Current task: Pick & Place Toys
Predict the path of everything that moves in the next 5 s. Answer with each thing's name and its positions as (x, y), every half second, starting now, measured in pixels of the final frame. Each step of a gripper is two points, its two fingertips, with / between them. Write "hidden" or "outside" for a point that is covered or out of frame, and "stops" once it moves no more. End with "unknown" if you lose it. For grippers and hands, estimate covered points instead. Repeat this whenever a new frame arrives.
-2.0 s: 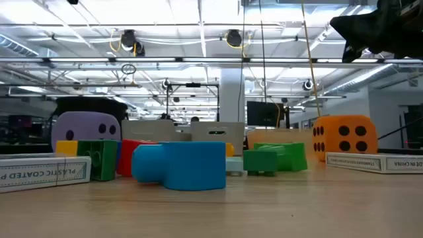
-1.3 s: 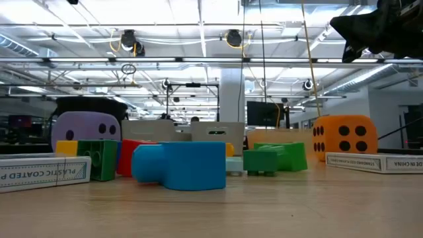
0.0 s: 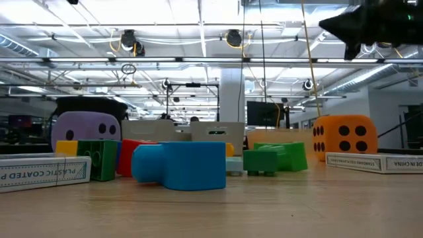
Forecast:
robot's left gripper: outside outside outside outside outside (153, 14)/(154, 4) (157, 19)/(159, 0) (129, 25)/(131, 5) (87, 66)/(97, 50) (72, 90)/(87, 80) (61, 95)/(80, 86)
robot's right gripper: (314, 24)/(314, 24) (276, 6)/(276, 7) (259, 6)/(259, 7) outside outside outside outside outside/(252, 0) (247, 6)/(251, 21) (247, 11)/(251, 25) (247, 14)/(252, 27)

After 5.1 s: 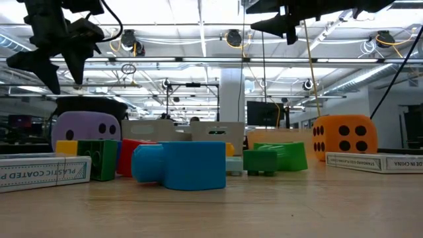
robot's left gripper: (60, 95)/(81, 85) (82, 102)/(108, 86) (80, 104)/(108, 89) (93, 101)/(122, 81) (120, 93)/(143, 70) (126, 91)/(147, 68) (110, 99)/(135, 80) (118, 94)/(145, 71) (118, 90)/(147, 64) (92, 71)/(125, 52) (68, 93)/(104, 89)
robot's right gripper: (247, 15)/(252, 28) (248, 20)/(252, 33) (248, 20)/(252, 33) (249, 27)/(254, 39) (249, 27)/(254, 39) (249, 27)/(254, 39) (249, 27)/(254, 39) (249, 28)/(254, 40) (250, 32)/(255, 43) (252, 37)/(256, 47) (252, 38)/(257, 48)

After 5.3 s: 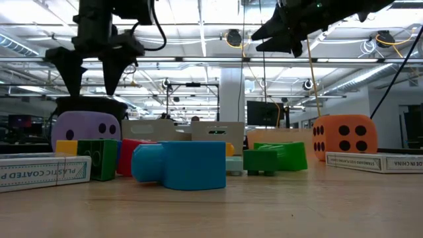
purple foam die: (86, 138) (86, 138) (86, 138) (86, 138) (85, 138) (85, 138) (85, 138) (85, 137) (87, 137) (88, 136) (114, 105)
robot's left gripper: (71, 98)/(105, 96) (78, 99)/(109, 98) (85, 101)/(115, 99) (81, 111)/(111, 112) (71, 108)/(103, 113) (62, 119)/(96, 123) (78, 123)/(111, 125) (77, 123)/(107, 124) (77, 123)/(103, 123) (78, 122)/(102, 122) (101, 94)/(121, 92)

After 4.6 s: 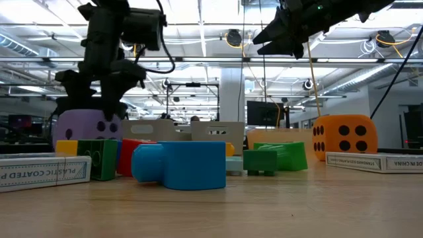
purple foam die: (88, 136) (121, 98) (174, 56) (216, 26) (228, 20) (224, 20) (223, 13) (226, 6) (227, 2) stops
robot's left gripper: (82, 120)/(105, 119) (106, 88)/(127, 84) (165, 53)/(183, 38) (204, 34)/(215, 11) (215, 33)/(221, 6) (212, 31)/(215, 4) (212, 26)/outside (215, 19)/outside (216, 11)/outside stops
robot's right gripper: (254, 43)/(259, 53) (252, 40)/(257, 49) (251, 19)/(255, 30) (268, 4)/(270, 14) outside/(275, 10) (263, 1)/(268, 18) outside/(254, 15) outside/(246, 16) outside/(243, 11) outside/(242, 7) outside/(242, 8)

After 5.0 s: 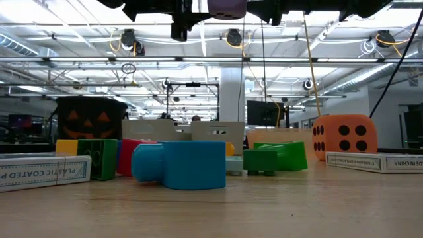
purple foam die: (227, 0) (226, 2) (226, 1) (227, 1) (228, 0) (230, 0) (241, 16) (259, 47) (278, 82) (289, 95) (305, 109)
robot's left gripper: (215, 12)/outside (215, 13)/outside (215, 12)/outside (216, 15)/outside (216, 15)/outside (216, 13)/outside (211, 23)/outside (204, 30)/outside (199, 27)/outside (198, 21)/outside (199, 27)/outside
robot's right gripper: outside/(242, 8) outside/(241, 8) outside/(240, 6) outside/(241, 3) outside/(243, 4) outside/(245, 3) (251, 4)/(256, 19) (268, 39)/(276, 46) (280, 73)/(285, 77) (292, 85)/(296, 89) (310, 100)/(313, 102)

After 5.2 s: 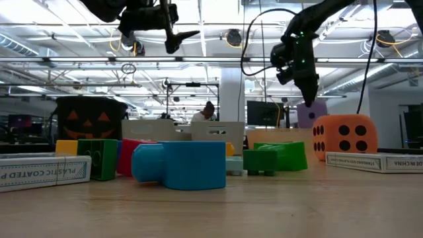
purple foam die: (312, 114) (310, 123) (309, 128) (310, 131) (310, 135) (310, 137) (310, 137) (310, 137) (311, 138) hidden hidden
robot's left gripper: (199, 31)/outside (200, 33)/(196, 1) (200, 33)/(196, 0) (200, 33)/(196, 0) (200, 33)/(197, 1) (200, 33)/(197, 1) (202, 31)/outside (202, 31)/outside (202, 31)/outside (202, 29)/outside (202, 8)/outside
robot's right gripper: (313, 105)/(316, 107) (313, 113)/(313, 114) (313, 117)/(313, 118) (315, 121)/(314, 121) (315, 127)/(314, 126) (316, 129)/(314, 128) (315, 129)/(314, 128) (317, 129)/(316, 127) (318, 125)/(317, 123) (309, 106)/(310, 103) (264, 46)/(279, 54)

